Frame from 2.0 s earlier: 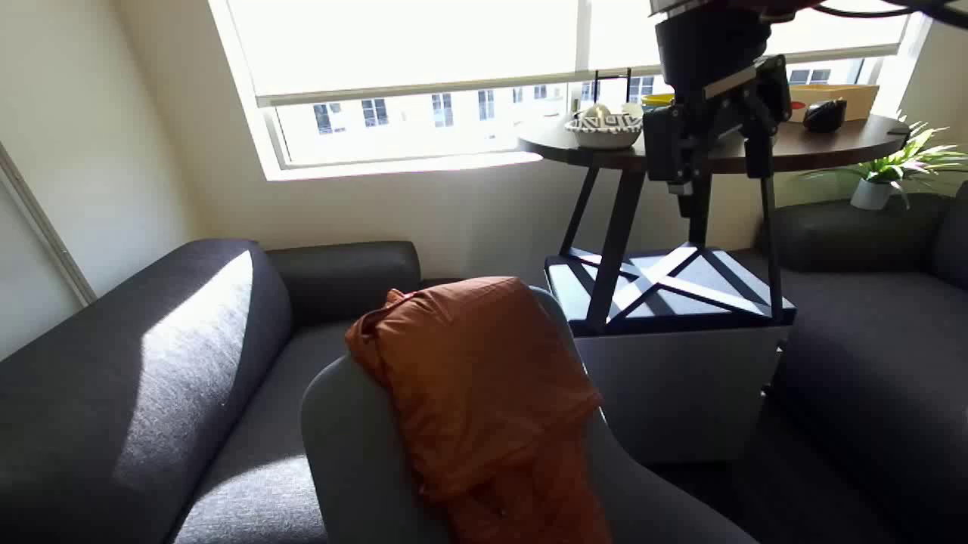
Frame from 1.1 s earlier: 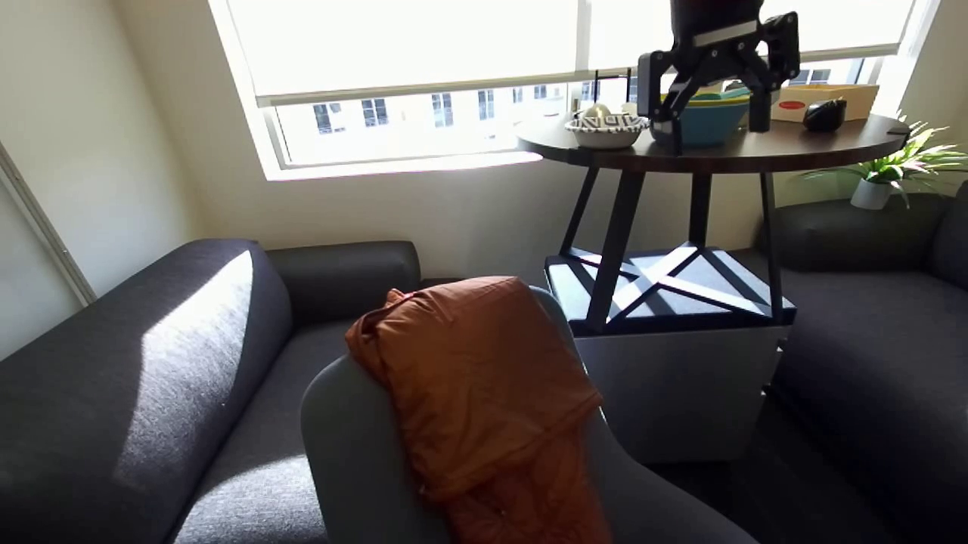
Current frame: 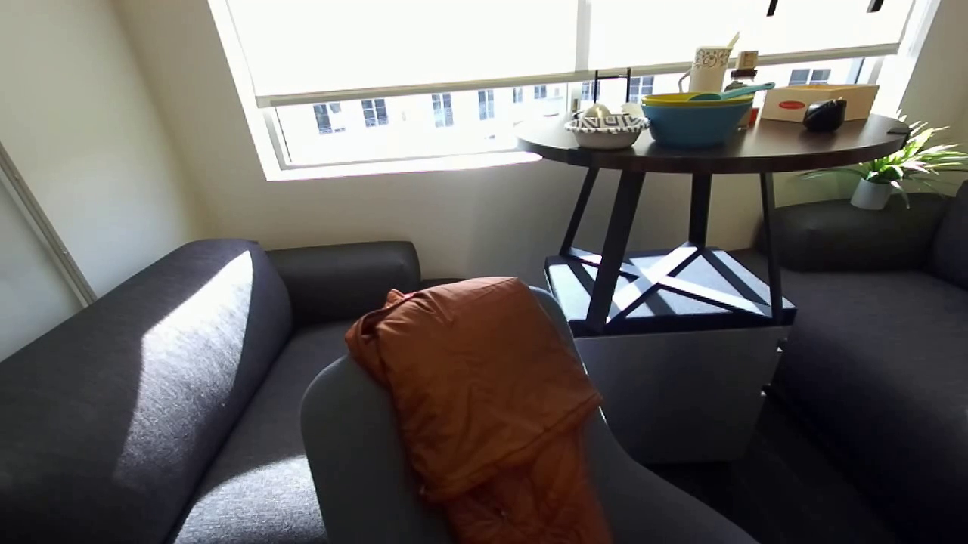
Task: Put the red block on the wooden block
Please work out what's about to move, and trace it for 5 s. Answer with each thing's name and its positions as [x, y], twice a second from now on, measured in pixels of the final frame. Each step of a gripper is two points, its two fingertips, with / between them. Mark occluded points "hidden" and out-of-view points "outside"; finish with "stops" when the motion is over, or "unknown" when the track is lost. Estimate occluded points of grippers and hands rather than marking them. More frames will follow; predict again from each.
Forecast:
gripper: [868, 13]/[774, 17] outside outside outside [835, 4]/outside [816, 40]/[780, 29] [800, 55]/[762, 44] [779, 89]/[741, 78] [776, 103]/[735, 97] [778, 110]/[736, 106] [774, 112]/[734, 108]

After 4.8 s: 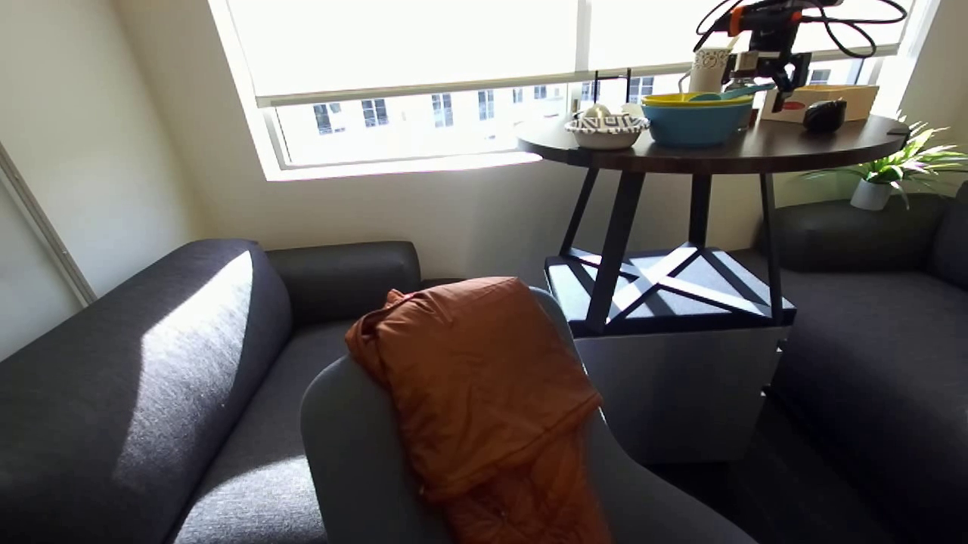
red block: [744, 116] [744, 116] [746, 113] [745, 104] [744, 65] [762, 14] hidden hidden [761, 0] [753, 8] [749, 22]
gripper: [776, 112]/[735, 108] [771, 117]/[736, 113] [760, 123]/[742, 120] [757, 111]/[745, 108] [749, 73]/[738, 68] [780, 6]/[765, 2] outside outside outside [768, 8]/[748, 10] [760, 28]/[741, 30]

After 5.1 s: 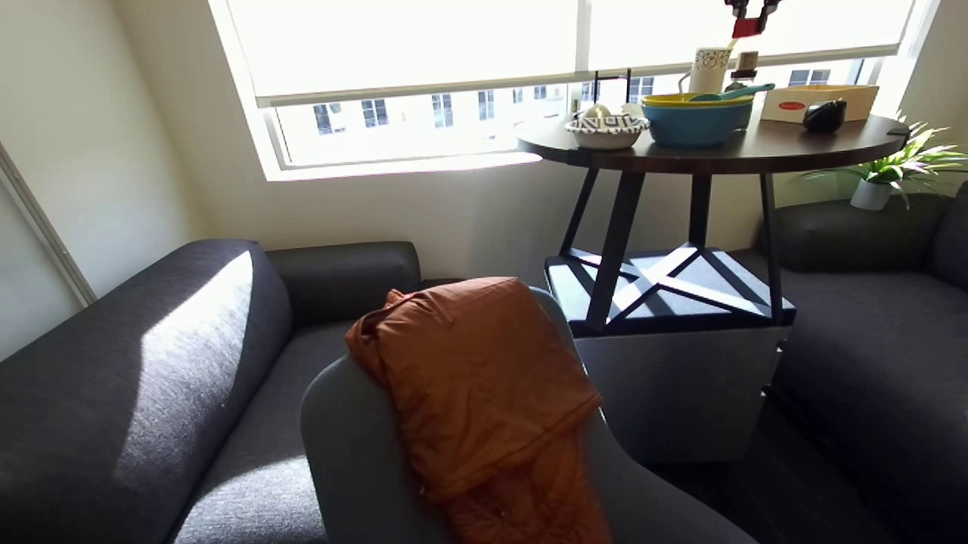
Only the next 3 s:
gripper: [760, 32]/[741, 33] [758, 42]/[740, 44] [762, 45]/[743, 46] [761, 45]/[743, 46] [773, 40]/[733, 43] [782, 24]/[732, 27] outside

